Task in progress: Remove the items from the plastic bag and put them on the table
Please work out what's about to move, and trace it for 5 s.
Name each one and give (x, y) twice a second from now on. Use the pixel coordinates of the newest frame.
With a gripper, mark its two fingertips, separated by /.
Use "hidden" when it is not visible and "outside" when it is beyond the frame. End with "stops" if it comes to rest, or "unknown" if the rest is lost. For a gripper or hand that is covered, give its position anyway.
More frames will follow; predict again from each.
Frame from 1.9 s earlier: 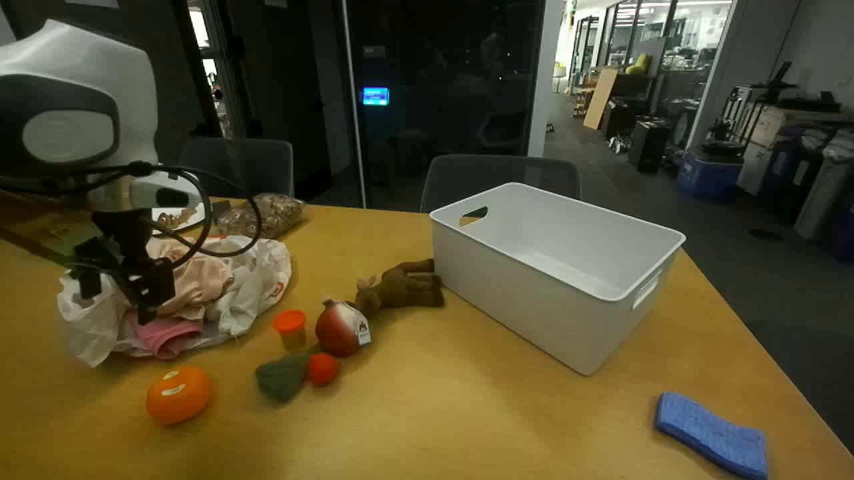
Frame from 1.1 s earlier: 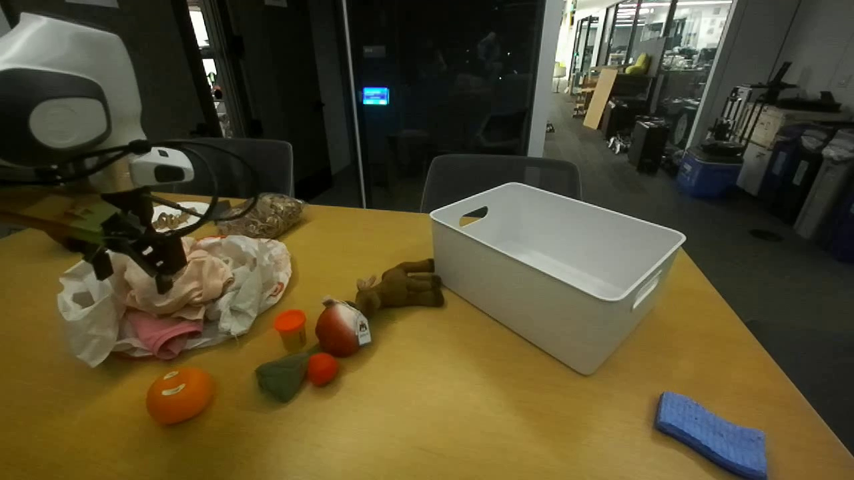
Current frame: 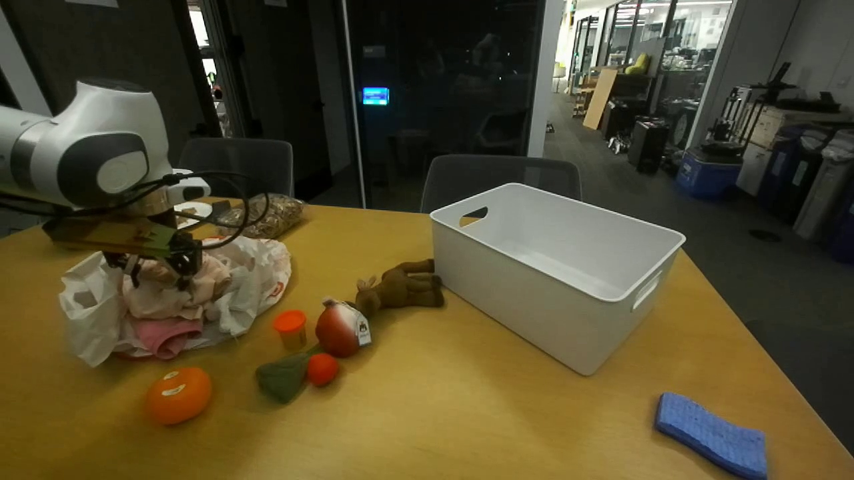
peach cloth: (176, 284) (177, 284) (179, 267) (218, 214) (272, 202) (340, 226) (356, 297) (371, 368) (376, 392) stops
gripper: (183, 287)/(141, 284) (166, 283)/(154, 282) (180, 234)/(171, 232) (212, 176)/(202, 172) (242, 155)/(233, 149) (313, 182)/(306, 174) (350, 302)/(347, 293) (356, 327)/(346, 296) (285, 236)/(260, 204) (207, 236)/(170, 213) (194, 271)/(153, 252)

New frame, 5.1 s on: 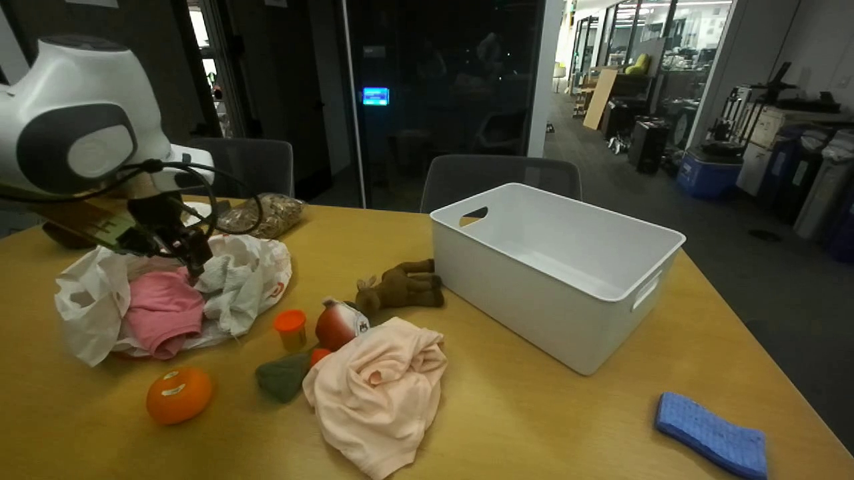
light grey towel: (232, 292) (232, 292) (232, 293) (230, 293) (229, 276) (220, 252) (199, 248) (208, 252) (261, 249) (331, 270) (374, 324)
pink cloth: (164, 311) (164, 311) (164, 311) (165, 312) (172, 310) (181, 313) (189, 318) (194, 318) stops
white plastic bag: (171, 293) (171, 293) (171, 295) (171, 296) (174, 289) (182, 280) (192, 280) (197, 284) stops
gripper: (197, 274)/(156, 256) (236, 290)/(195, 280) (239, 294)/(202, 288) (230, 294)/(216, 292) (225, 270)/(220, 269) (227, 224)/(221, 223) (186, 217)/(180, 214) (188, 230)/(182, 226) (252, 211)/(246, 207) (321, 254)/(316, 247) (394, 264)/(391, 256)

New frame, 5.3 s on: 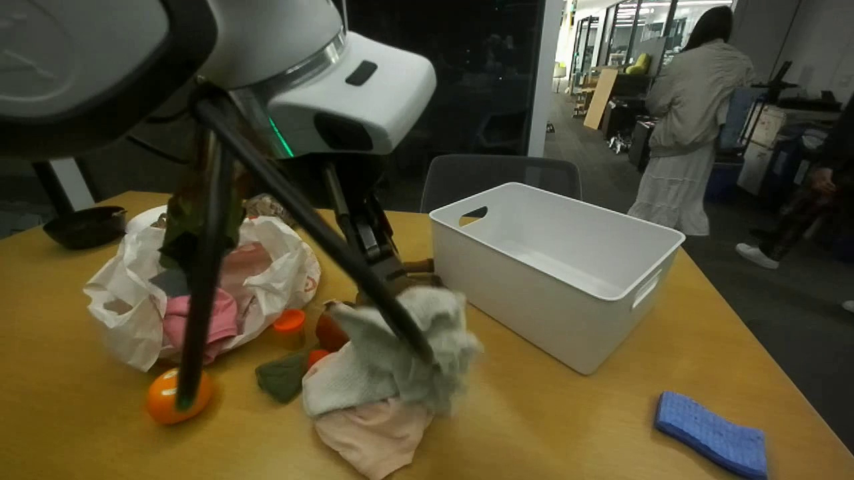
light grey towel: (398, 353) (438, 391) stops
pink cloth: (199, 315) (199, 315) (199, 315) (199, 315) (199, 315) (199, 316) (200, 319) (202, 322) (208, 314) (215, 299) (237, 254)
gripper: (397, 277)/(389, 256) (312, 231)/(284, 200) (221, 278)/(183, 251) (232, 324)/(196, 298) (218, 353)/(182, 327) (210, 356)/(169, 336) (221, 343)/(180, 326) (218, 343)/(195, 333) (209, 337)/(207, 336) (223, 304)/(219, 303) (228, 230)/(224, 229)

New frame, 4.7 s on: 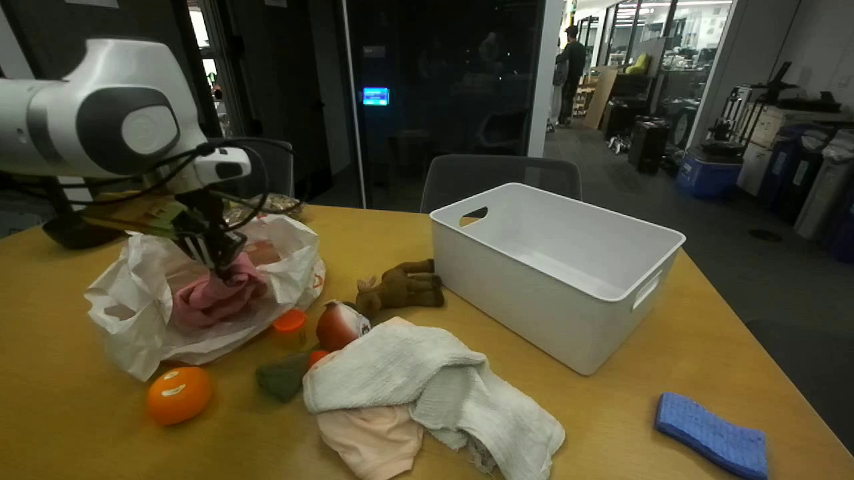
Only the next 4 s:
pink cloth: (218, 293) (252, 240) (304, 209) (352, 208) (381, 272) (375, 318) (374, 323) stops
white plastic bag: (200, 292) (203, 292) (211, 293) stops
gripper: (226, 280)/(223, 279) (233, 208)/(229, 207) (266, 153)/(262, 151) (323, 158)/(319, 154) (357, 232)/(355, 228) (364, 303)/(362, 300) (380, 315)/(373, 299) (372, 317)/(348, 286) (296, 270)/(272, 247)

